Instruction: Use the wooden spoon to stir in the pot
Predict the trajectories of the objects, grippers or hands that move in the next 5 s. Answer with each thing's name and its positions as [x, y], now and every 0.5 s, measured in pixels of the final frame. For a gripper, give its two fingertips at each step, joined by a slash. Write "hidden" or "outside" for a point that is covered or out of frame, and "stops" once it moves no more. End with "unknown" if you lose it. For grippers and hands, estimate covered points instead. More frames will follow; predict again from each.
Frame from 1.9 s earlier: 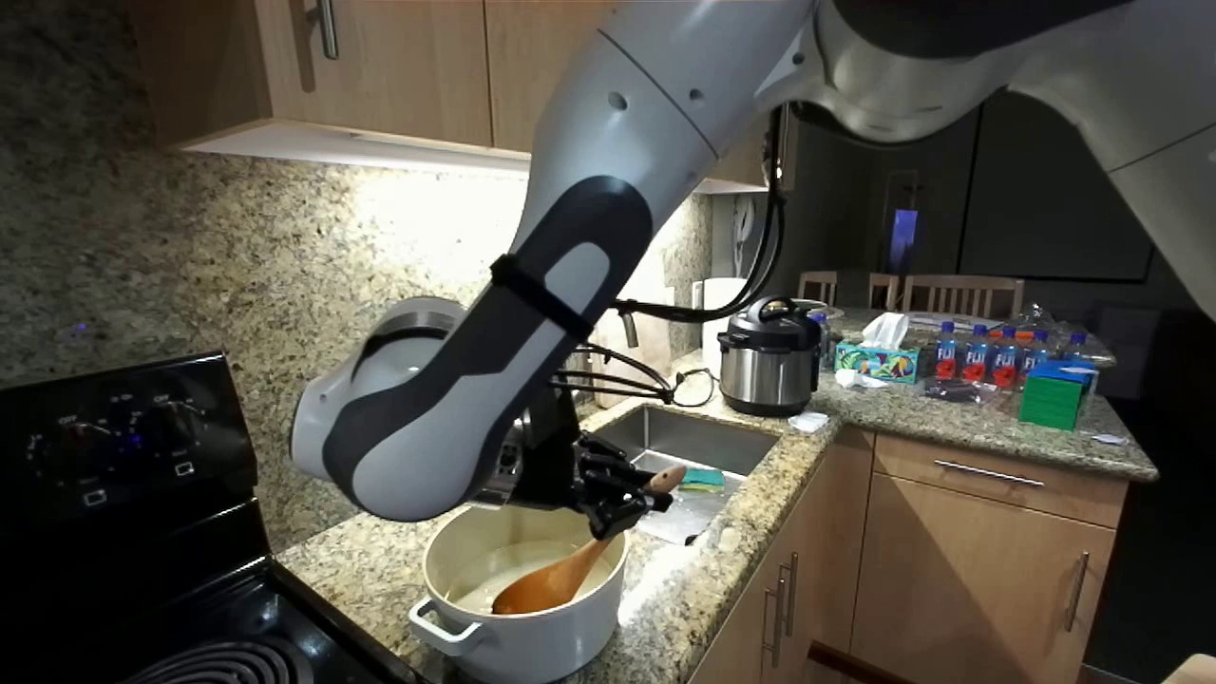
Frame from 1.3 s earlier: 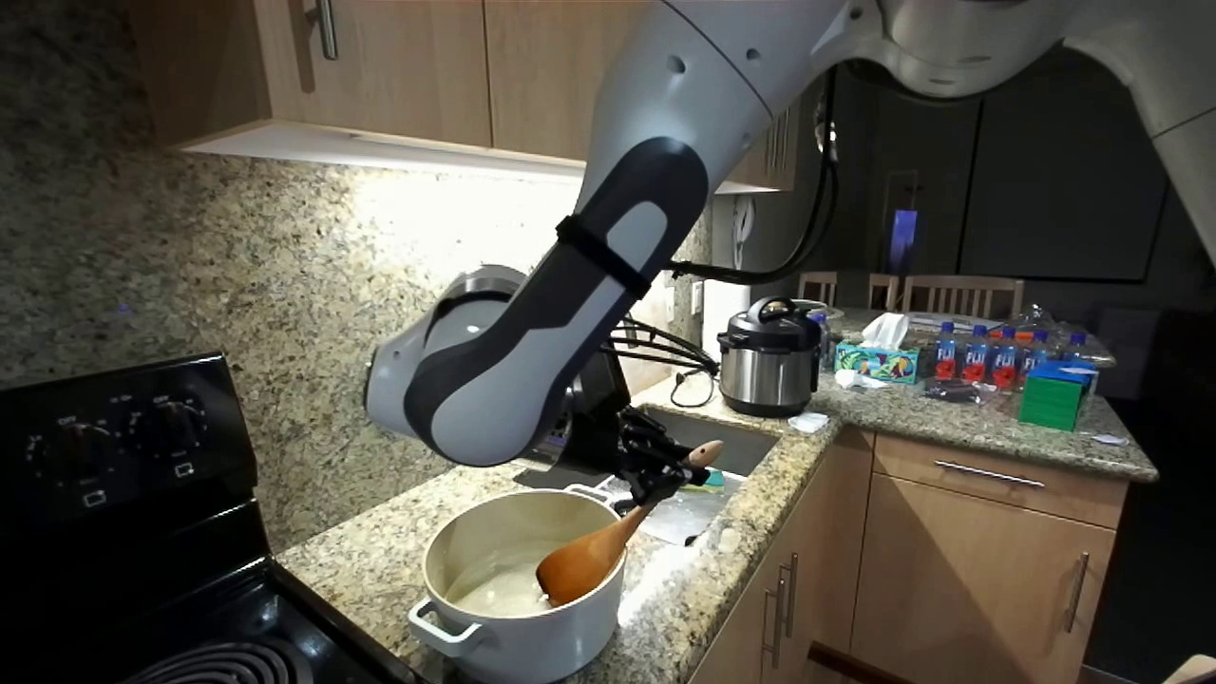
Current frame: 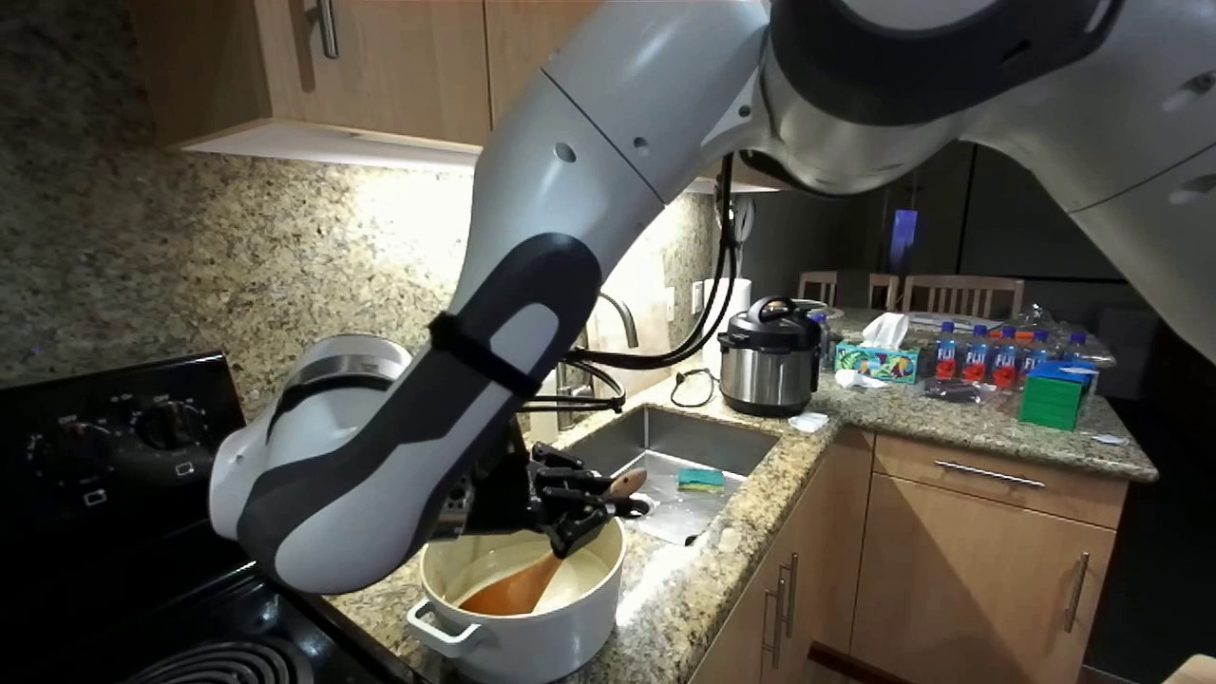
wooden spoon: [540, 562] [598, 543] [577, 536] [532, 553] [532, 560] [589, 543] [593, 534] [585, 540] [577, 545] [568, 545] [555, 533]
gripper: [620, 487]/[628, 504] [676, 455]/[685, 470] [667, 447]/[674, 463] [614, 482]/[620, 500] [615, 486]/[623, 504] [669, 458]/[677, 474] [669, 450]/[676, 466] [619, 479]/[624, 496] [620, 482]/[627, 499] [669, 458]/[678, 474] [667, 444]/[672, 462]

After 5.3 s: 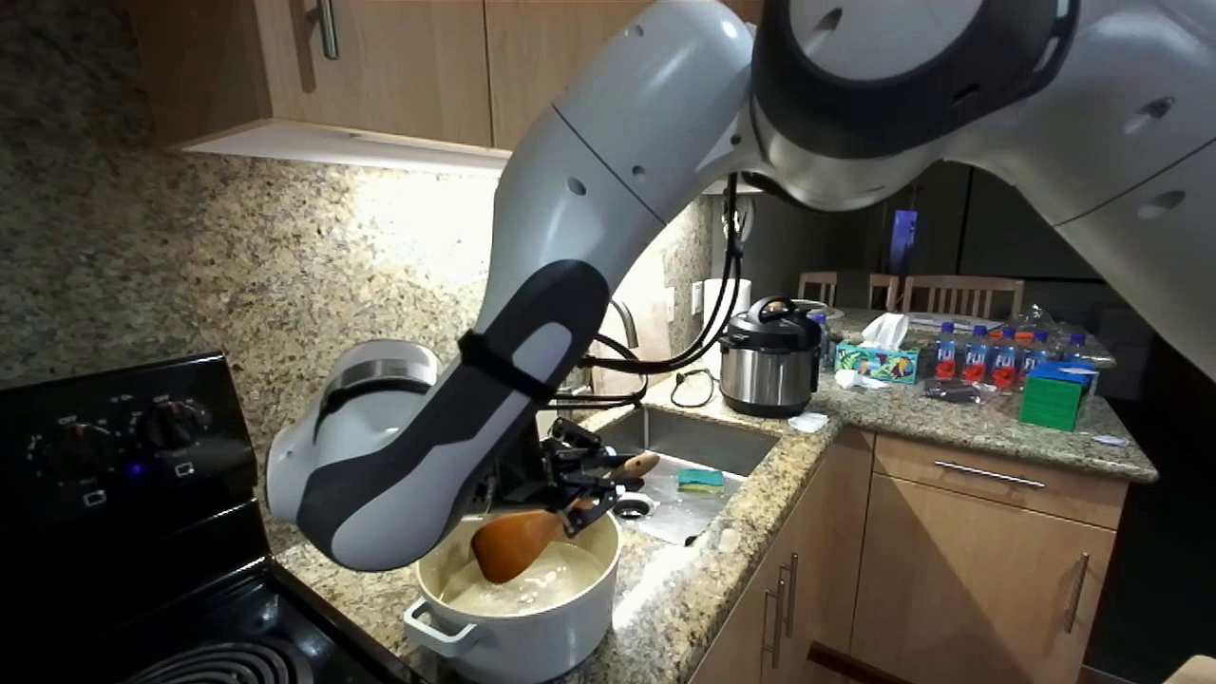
wooden spoon: [547, 524] [522, 553] [540, 555] [585, 535] [579, 531] [547, 542] [529, 553] [546, 543] stops
gripper: [633, 462]/[638, 481] [606, 484]/[613, 504] [623, 474]/[633, 492] [671, 449]/[681, 465] [657, 449]/[666, 466] [614, 465]/[621, 483] [600, 469]/[608, 484] [624, 444]/[632, 457] [621, 437]/[628, 451] [611, 453]/[617, 467] [622, 457]/[626, 471]

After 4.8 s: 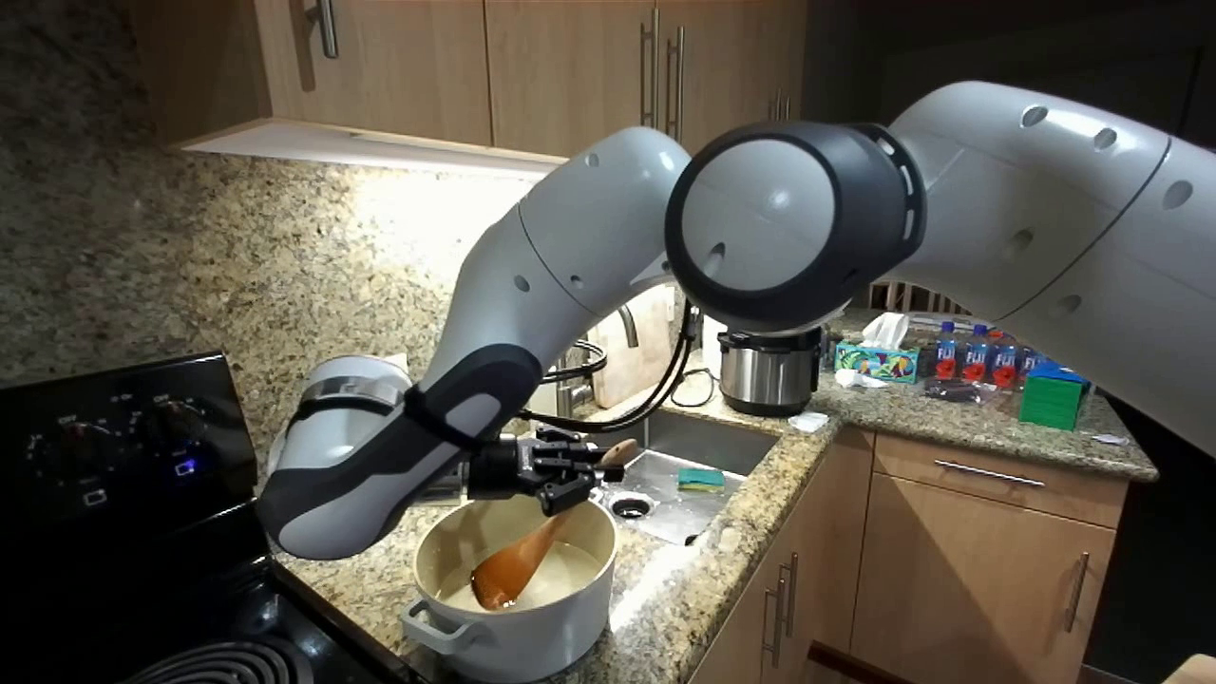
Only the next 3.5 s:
wooden spoon: [540, 542] [556, 538] [552, 552] [548, 567] stops
gripper: [617, 457]/[621, 471] [637, 461]/[640, 475] [649, 460]/[656, 492] [617, 463]/[629, 508] [604, 444]/[613, 486] [656, 452]/[651, 490] [722, 432]/[706, 463] [775, 409]/[763, 438]

